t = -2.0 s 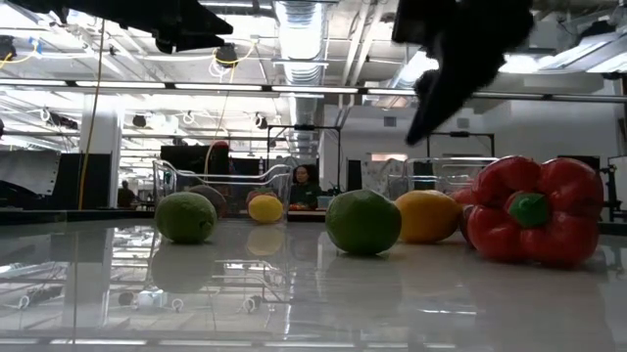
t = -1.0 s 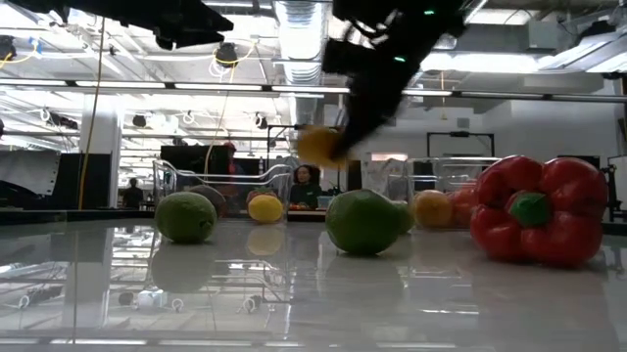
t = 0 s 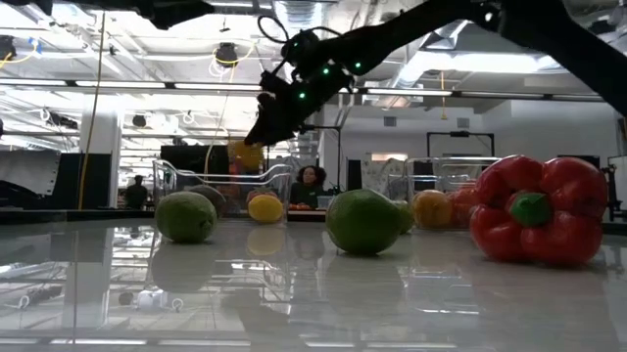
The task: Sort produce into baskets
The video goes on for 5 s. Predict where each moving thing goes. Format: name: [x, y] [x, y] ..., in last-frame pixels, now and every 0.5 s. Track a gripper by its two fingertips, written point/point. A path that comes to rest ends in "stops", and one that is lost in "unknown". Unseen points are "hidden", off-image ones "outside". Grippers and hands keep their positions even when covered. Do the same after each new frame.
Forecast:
yellow lemon: [245, 154] [236, 206] stops
white garlic bulb: hidden hidden hidden hidden hidden [429, 150] [443, 184] [446, 191] stops
robot's left gripper: [215, 12]/outside [213, 14]/outside [213, 16]/outside [213, 17]/[212, 0] [212, 23]/[212, 9] [211, 27]/[211, 13] [211, 25]/[212, 10] [212, 22]/[213, 7] [211, 25]/[212, 12] stops
robot's right gripper: [245, 139]/[258, 142] [313, 146]/[326, 153] [353, 197]/[365, 197] [350, 216]/[359, 215] [350, 208]/[355, 208] [388, 142]/[393, 142] [421, 137]/[435, 139] [386, 148]/[378, 143] [425, 198]/[386, 185] [407, 213]/[368, 202] [389, 223]/[361, 213]

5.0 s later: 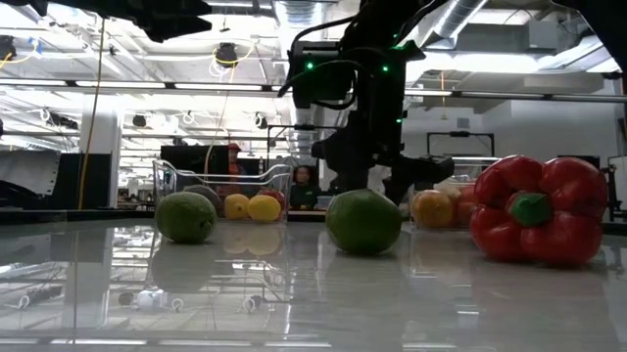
light green squash: hidden [353, 138] [385, 118] [425, 126] [437, 143] [433, 160] [420, 210] stops
robot's right gripper: [389, 223]/[361, 213] [348, 174]/[330, 164] [380, 114]/[373, 108] [407, 121]/[406, 117] [420, 141]/[423, 136] [418, 144]/[425, 140] [409, 128]/[417, 126] [471, 123]/[446, 126] [532, 221]/[475, 204] [509, 227]/[457, 215] [462, 194]/[443, 188]

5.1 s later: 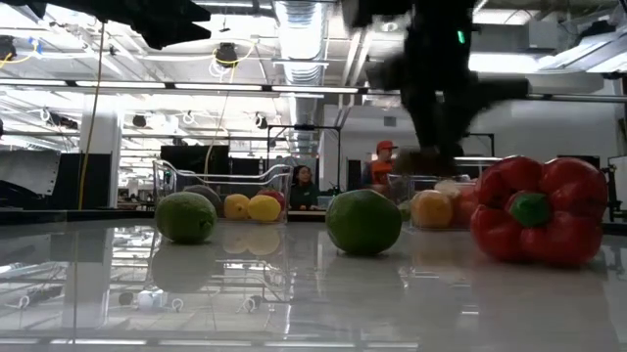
reddish-brown sweet potato: [427, 164] [443, 108] hidden hidden hidden hidden hidden hidden hidden hidden hidden
green lime: [363, 222] [363, 222] [363, 222] [363, 222] [363, 221] [350, 206] [301, 153] [265, 142] [261, 182] [238, 205] [229, 209]
robot's left gripper: [210, 35]/[211, 20] [210, 35]/[211, 20] [210, 34]/[211, 20] [210, 35]/[211, 19] [210, 36]/[210, 22] [210, 37]/[210, 22] [206, 38]/[212, 27] [207, 36]/[212, 27] [222, 79]/[212, 63] [226, 134]/[197, 122] [223, 238]/[188, 243]
robot's right gripper: [448, 163]/[431, 157] [446, 100]/[447, 94] [411, 81]/[410, 93] [362, 121]/[341, 142] [370, 217]/[339, 209] [374, 223]/[354, 215] [293, 147]/[294, 140] [267, 127]/[276, 123] [276, 101]/[285, 102] [335, 31]/[341, 41] [396, 27]/[400, 40]

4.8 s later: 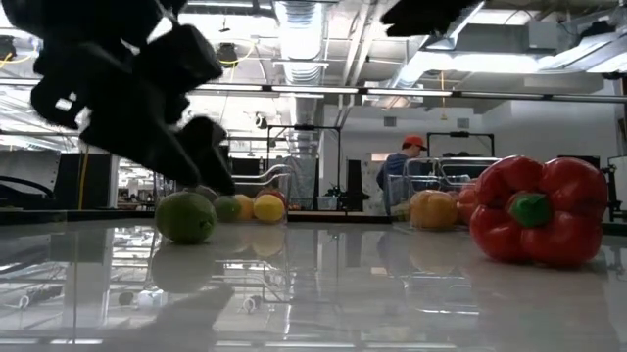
green lime: [186, 217] [198, 198] [229, 151] [230, 146] [245, 208] stops
red bell pepper: [539, 210] [539, 210] [539, 210] [539, 210] [539, 210] [539, 210] [539, 210] [539, 210] [540, 204] [543, 171] [512, 146]
robot's left gripper: [235, 190]/[202, 185] [219, 240]/[203, 246] [256, 163]/[254, 163] [243, 151]/[255, 150] [282, 139]/[295, 133] [363, 134]/[373, 123] [346, 120]/[354, 110] [293, 88]/[300, 82] [284, 82]/[287, 74] [279, 88]/[281, 81] [277, 82]/[281, 79]
robot's right gripper: [380, 21]/[385, 34] [402, 34]/[408, 46] [403, 35]/[408, 46] [402, 40]/[408, 49] [410, 37]/[415, 45] [441, 36]/[432, 51] [558, 81]/[486, 96] [580, 141]/[470, 140] outside/[484, 159] outside/[498, 229] [470, 107]/[442, 87]

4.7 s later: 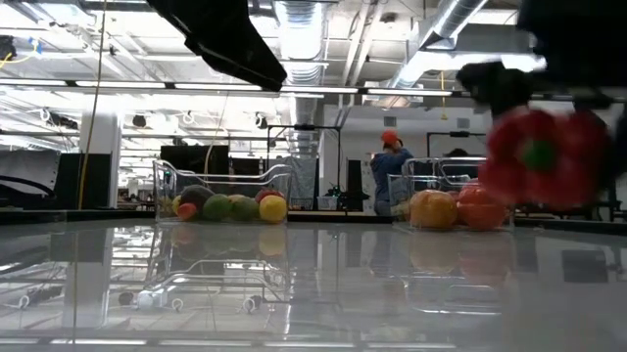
red bell pepper: [545, 157] [491, 138] [448, 125] [451, 139] [454, 154] [443, 137] [445, 171] [443, 187] [441, 193] stops
robot's left gripper: [279, 87]/[283, 80] [269, 55]/[272, 49] [242, 73]/[244, 66] [207, 71]/[205, 53] [206, 53]/[198, 24] [234, 81]/[238, 55] [248, 75]/[249, 52] [239, 77]/[236, 61] [201, 91]/[197, 72] [181, 113]/[178, 95] [174, 116]/[167, 105]
robot's right gripper: [583, 206]/[491, 183] [442, 98]/[437, 83] [446, 130]/[450, 124] [453, 124]/[460, 133] [445, 144]/[457, 154] [430, 127]/[442, 134] [438, 134]/[450, 143] [443, 120]/[453, 127] [466, 93]/[476, 111] [475, 96]/[484, 120] [473, 98]/[479, 123]

